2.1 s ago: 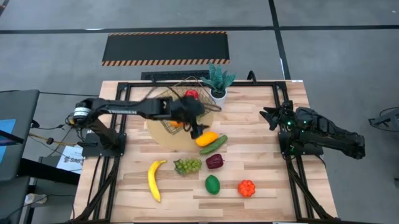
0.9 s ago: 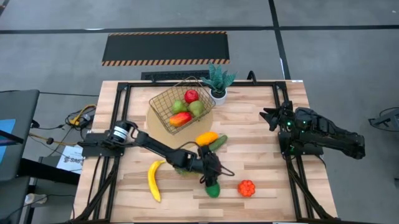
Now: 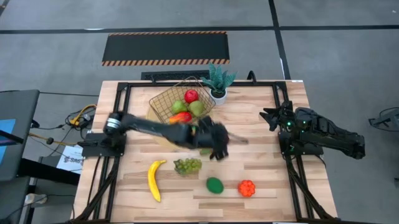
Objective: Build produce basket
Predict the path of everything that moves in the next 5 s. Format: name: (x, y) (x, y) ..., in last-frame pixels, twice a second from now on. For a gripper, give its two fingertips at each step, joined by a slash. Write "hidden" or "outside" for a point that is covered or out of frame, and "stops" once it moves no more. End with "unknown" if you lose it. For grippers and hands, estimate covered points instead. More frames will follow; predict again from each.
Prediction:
robot's left gripper: (221, 129)/(227, 141) (179, 95)/(189, 102) (167, 101)/(175, 108) (165, 100)/(172, 108) (164, 98)/(174, 108) (192, 108)/(197, 121) (213, 146)/(214, 164) (222, 175)/(220, 193) (218, 186)/(215, 202) (217, 185)/(215, 199) (219, 180)/(219, 193)

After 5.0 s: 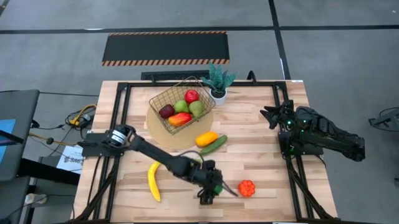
green lime: (214, 187) (208, 141) (190, 108) (181, 111) (178, 116) (176, 119) (175, 122) stops
robot's left gripper: (219, 180)/(219, 193) (209, 129)/(213, 142) (188, 98)/(195, 108) (181, 107)/(187, 116) (178, 113)/(185, 122) (175, 114)/(182, 122) (175, 112)/(183, 124) (194, 100)/(202, 114) (209, 121)/(215, 136) (210, 130)/(216, 144) (206, 129)/(213, 142)

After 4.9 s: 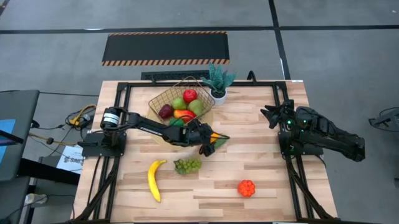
yellow-orange mango: (208, 139) (208, 138) (211, 140) (223, 129) hidden (179, 108) (180, 114) (183, 117) (185, 118) stops
green cucumber: (214, 145) (214, 145) (225, 166) stops
robot's left gripper: (207, 129)/(215, 142) (206, 130)/(212, 142) (207, 136)/(212, 145) (219, 125)/(224, 133) (195, 94)/(202, 102) (175, 102)/(182, 109) (176, 113)/(182, 120) (179, 111)/(188, 120) (197, 106)/(206, 116) (208, 136)/(214, 150) (217, 150)/(222, 164)

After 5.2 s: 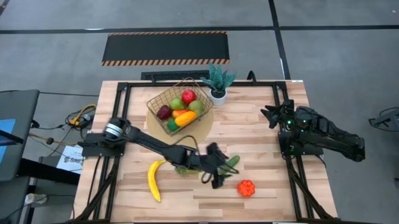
small orange pumpkin: (246, 188) (246, 188) (246, 188) (246, 189) (248, 181) (242, 140) hidden hidden (170, 106) (168, 110) (169, 111)
robot's left gripper: (228, 158)/(232, 174) (255, 180)/(253, 197) (251, 181)/(251, 197) (249, 184)/(249, 197) (250, 176)/(251, 188) (249, 133)/(253, 146) (215, 90)/(223, 101) (180, 91)/(190, 97) (166, 103)/(176, 106) (164, 107)/(175, 110) (164, 108)/(178, 113)

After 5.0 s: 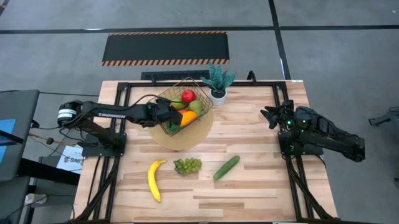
green cucumber: (226, 167) (226, 167) (226, 167) (226, 167) (226, 167) (226, 167) (227, 167) (220, 137) (185, 106) (167, 99) (166, 98)
robot's left gripper: (164, 108)/(178, 113) (171, 126)/(183, 135) (195, 149)/(203, 163) (227, 146)/(232, 161) (230, 158)/(235, 173) (223, 163)/(228, 175) (224, 164)/(227, 169) (223, 146)/(226, 151) (175, 102)/(179, 106) (164, 96)/(167, 101) (164, 96)/(166, 101)

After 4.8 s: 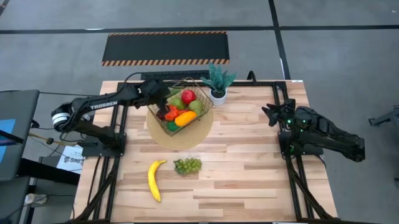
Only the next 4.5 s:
yellow banana: (154, 179) (154, 179) (154, 179) (154, 179) (154, 179) (154, 179) (158, 179) (163, 153) (169, 114) (174, 93)
robot's left gripper: (163, 94)/(165, 98) (163, 97)/(166, 103) (165, 97)/(170, 107) (163, 138)/(169, 147) (148, 167)/(157, 172) (148, 176)/(158, 180) (155, 180)/(158, 181) (159, 154)/(164, 156) (165, 110)/(169, 113) (171, 86)/(174, 89)

